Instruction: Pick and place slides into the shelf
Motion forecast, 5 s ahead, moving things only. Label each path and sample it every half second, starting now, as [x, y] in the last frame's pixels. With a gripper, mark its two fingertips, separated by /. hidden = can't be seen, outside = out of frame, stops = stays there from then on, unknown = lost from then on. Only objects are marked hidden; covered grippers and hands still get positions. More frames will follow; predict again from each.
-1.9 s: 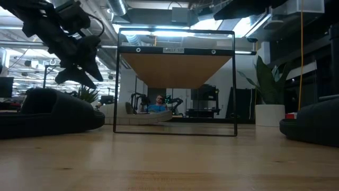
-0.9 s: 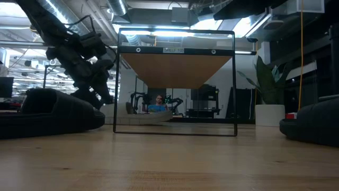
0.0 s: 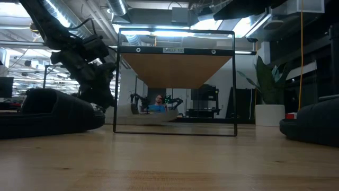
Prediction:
beige slide sandal: [139, 115] [137, 114] [121, 100] [101, 79] [93, 53] [106, 31] [128, 32] [148, 40] [162, 52] [168, 60] [171, 65]
robot's left gripper: [112, 108]/[115, 106] [117, 103]/[117, 103] [105, 83]/[105, 83] [89, 65]/[89, 65] [79, 34]/[79, 34] [84, 11]/[84, 11] [105, 13]/[105, 13] [125, 22]/[125, 22] [143, 37]/[143, 37] [150, 46]/[150, 46] [156, 51]/[156, 51]
robot's right gripper: [215, 21]/[215, 21] [215, 21]/[215, 21] [215, 21]/[215, 21] [215, 21]/[215, 21] [214, 21]/[214, 21] [211, 12]/[211, 12] [212, 2]/[212, 2] outside [215, 2]/[215, 2] stops

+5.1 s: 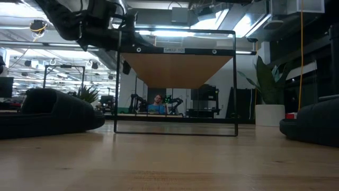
robot's left gripper: [159, 50]/[159, 50] [159, 55]/[160, 52] [158, 58]/[161, 50] [158, 56]/[160, 49] [159, 55]/[160, 48] [157, 61]/[160, 54] [156, 58]/[160, 53] [149, 52]/[154, 49] [140, 36]/[145, 34] [144, 29]/[146, 26] [144, 27]/[146, 25]
robot's right gripper: [215, 2]/[215, 2] [215, 3]/[215, 3] [216, 4]/[216, 4] [216, 6]/[216, 6] [216, 5]/[216, 6] [216, 5]/[216, 6] [216, 5]/[216, 5] [216, 5]/[216, 5] outside outside [214, 0]/[213, 1]

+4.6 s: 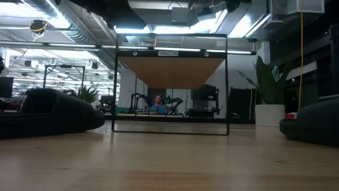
robot's left gripper: [144, 27]/[145, 25] [143, 28]/[146, 26] [151, 38]/[152, 37] [159, 52]/[159, 52] [168, 69]/[168, 69] [168, 67]/[168, 67] [167, 68]/[167, 68] [173, 53]/[173, 53] [160, 21]/[160, 21] [135, 20]/[135, 20] [119, 2]/[119, 2]
robot's right gripper: outside [216, 3]/[216, 3] [221, 1]/[221, 1] outside [220, 0]/[220, 0] outside/[220, 0] outside outside outside outside outside

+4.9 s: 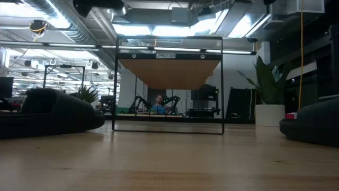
robot's left gripper: [122, 7]/[122, 7] outside [101, 0]/[101, 0] [84, 26]/[84, 26] [72, 42]/[72, 42] [78, 42]/[78, 42] [92, 48]/[92, 48] [94, 49]/[94, 49] stops
robot's right gripper: outside outside outside outside outside [283, 30]/[283, 31] [298, 53]/[298, 53] [299, 84]/[296, 89] [309, 98]/[299, 109] [332, 104]/[322, 118] outside/[337, 109]

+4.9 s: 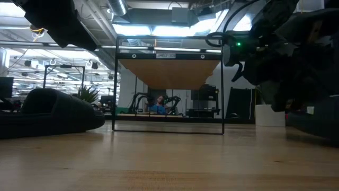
black slide sandal: [331, 119] [332, 116] [333, 113] [319, 86] [306, 67] hidden hidden hidden hidden [170, 40] [173, 41]
robot's left gripper: [94, 49]/[94, 49] [94, 49]/[94, 49] [94, 49]/[94, 49] [96, 49]/[96, 49] [96, 48]/[96, 48] [98, 48]/[98, 48] [99, 48]/[99, 48] [100, 20]/[100, 20] outside [118, 22]/[118, 22] [123, 29]/[123, 29]
robot's right gripper: outside/[337, 109] outside outside [314, 46]/[314, 46] [301, 16]/[301, 16] outside outside outside [185, 5]/[185, 6] [185, 33]/[185, 33] [186, 28]/[186, 28]

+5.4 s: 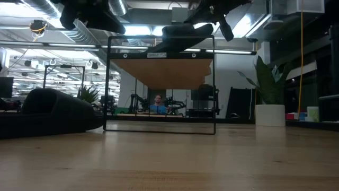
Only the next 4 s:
black slide sandal: [176, 42] [178, 46] [179, 49] [177, 52] [177, 54] [177, 54] [175, 55] stops
robot's left gripper: [125, 32]/[125, 32] [126, 33]/[126, 33] [126, 33]/[126, 33] [126, 32]/[126, 32] [126, 37]/[126, 37] [126, 55]/[126, 55] [127, 62]/[127, 62] [129, 41]/[129, 41] [109, 23]/[109, 23]
robot's right gripper: [186, 26]/[186, 26] [184, 34]/[185, 36] [184, 36]/[189, 45] [191, 35]/[195, 42] [194, 30]/[194, 30] [193, 60]/[193, 60] [190, 63]/[190, 64] [189, 47]/[189, 47] [206, 7]/[206, 7]

